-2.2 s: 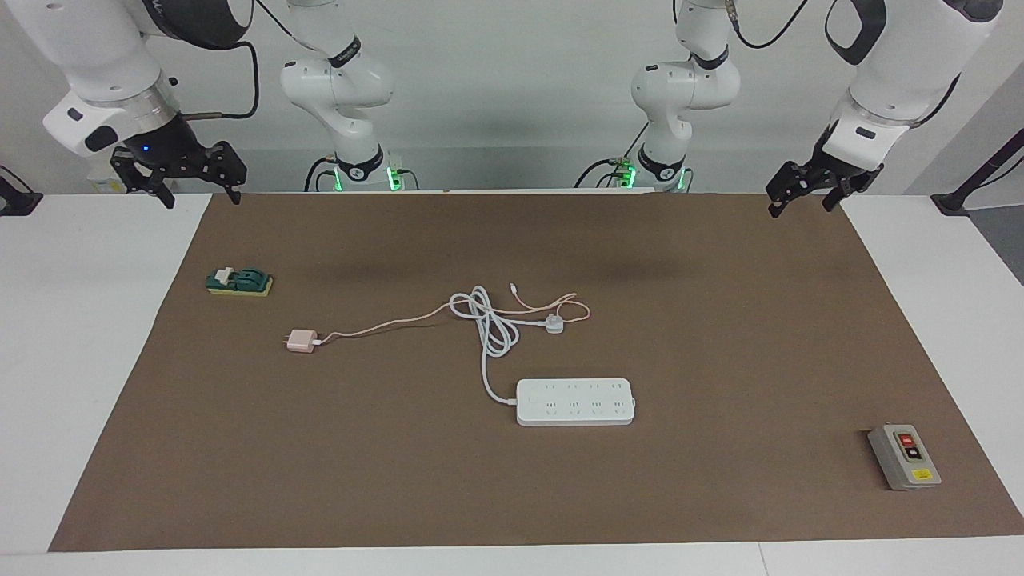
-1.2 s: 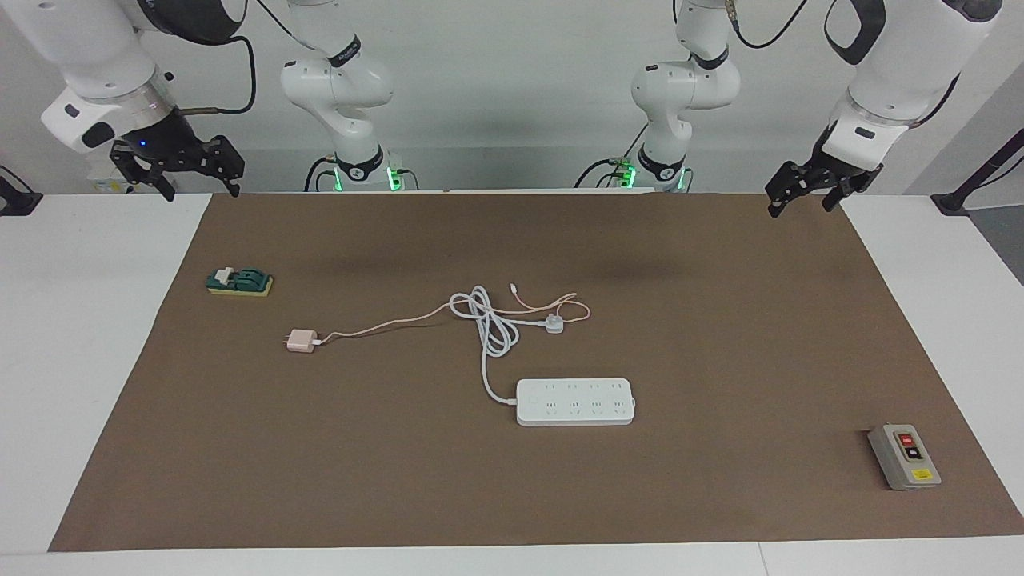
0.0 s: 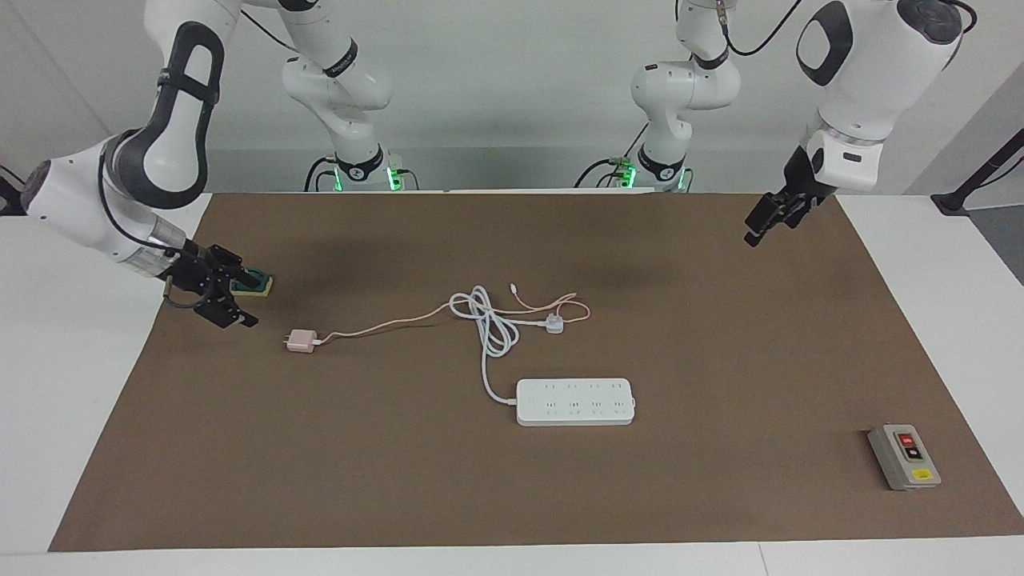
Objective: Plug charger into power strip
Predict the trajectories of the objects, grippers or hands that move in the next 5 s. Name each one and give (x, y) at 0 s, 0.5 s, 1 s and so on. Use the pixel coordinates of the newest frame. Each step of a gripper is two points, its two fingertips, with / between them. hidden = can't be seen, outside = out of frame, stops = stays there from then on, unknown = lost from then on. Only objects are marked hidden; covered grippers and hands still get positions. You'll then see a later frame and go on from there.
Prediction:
pink charger with cable: (301, 341) (301, 341) (301, 341) (301, 341) (305, 337) (343, 335) (408, 322) (497, 304) (554, 294) (587, 286) (592, 286)
robot's left gripper: (753, 241)/(789, 224) (736, 259)/(753, 233) (731, 264)/(738, 233) (722, 264)/(729, 237) (709, 263)/(723, 250) (706, 280)/(723, 276) (740, 269)/(753, 265) (724, 271)/(741, 269) (711, 268)/(732, 272) (705, 268)/(727, 272) (689, 264)/(710, 273)
robot's right gripper: (257, 287)/(255, 322) (288, 314)/(282, 351) (297, 318)/(292, 355) (304, 323)/(300, 356) (307, 332)/(306, 351) (336, 336)/(334, 356) (405, 315)/(403, 338) (496, 300)/(495, 323) (579, 281)/(580, 302) (586, 277)/(588, 298) (586, 278)/(588, 298)

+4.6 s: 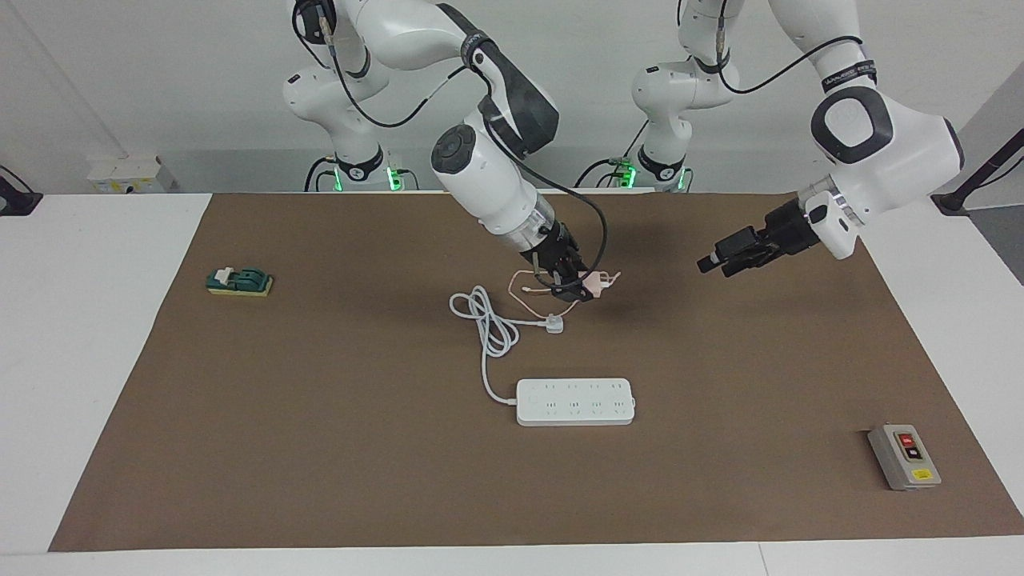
pink charger with cable: (594, 285) (592, 286) (589, 286) (588, 288) (587, 288) (587, 288) (587, 288) (587, 288) (587, 289) (588, 290) (610, 297)
robot's left gripper: (703, 268)/(725, 272) (683, 262)/(700, 275) (679, 271)/(676, 293) (650, 287)/(642, 315) (614, 274)/(606, 304) (613, 274)/(606, 303) (604, 271)/(598, 299) (595, 269)/(590, 296) (587, 272)/(584, 292) (584, 279)/(583, 289) (589, 281)/(588, 291)

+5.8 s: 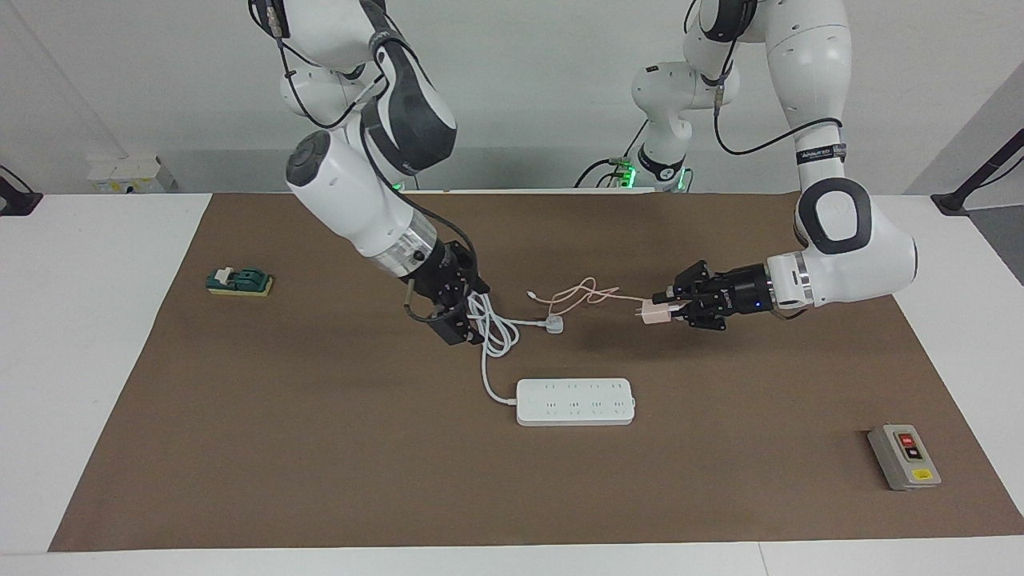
pink charger with cable: (654, 312) (664, 338) (658, 361) (644, 374) (631, 376) (625, 375) (620, 373) stops
robot's left gripper: (657, 301)/(662, 314) (662, 323)/(670, 337) (658, 357)/(666, 372) (658, 370)/(663, 384) (639, 371)/(644, 385) (632, 369)/(636, 382) (627, 369)/(631, 382) stops
robot's right gripper: (485, 294)/(480, 339) (376, 277)/(387, 315) (288, 260)/(330, 275) (200, 226)/(258, 224) (186, 193)/(247, 189) stops

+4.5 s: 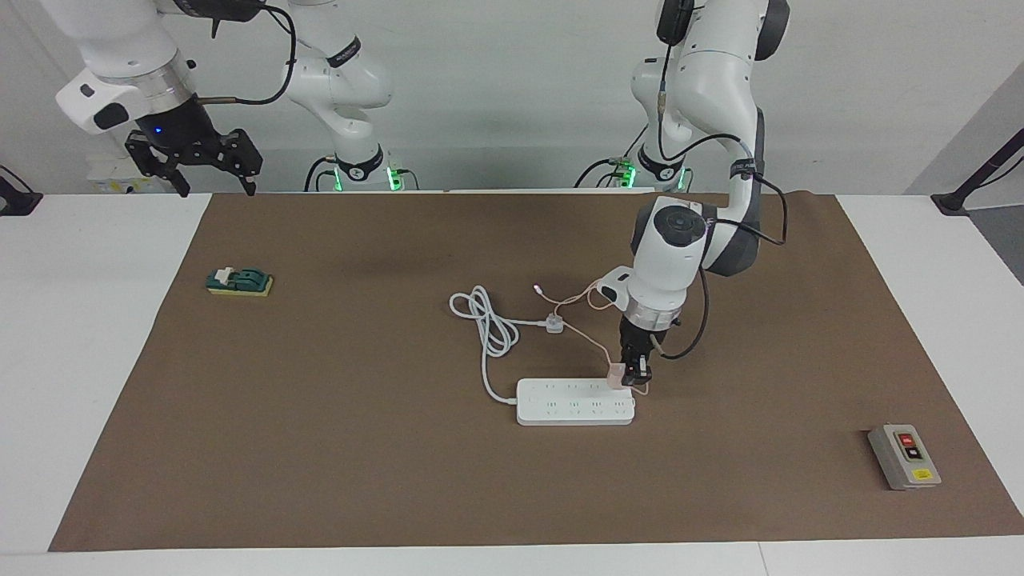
robot's left gripper: (625, 371)/(628, 384) (624, 374)/(627, 387) (624, 375)/(627, 389) (624, 375)/(627, 389) (616, 358)/(629, 400) (637, 291)/(672, 330) (736, 239)/(789, 255) (756, 227)/(810, 232) (761, 217)/(813, 219) (772, 213)/(824, 213) (768, 221)/(819, 218)

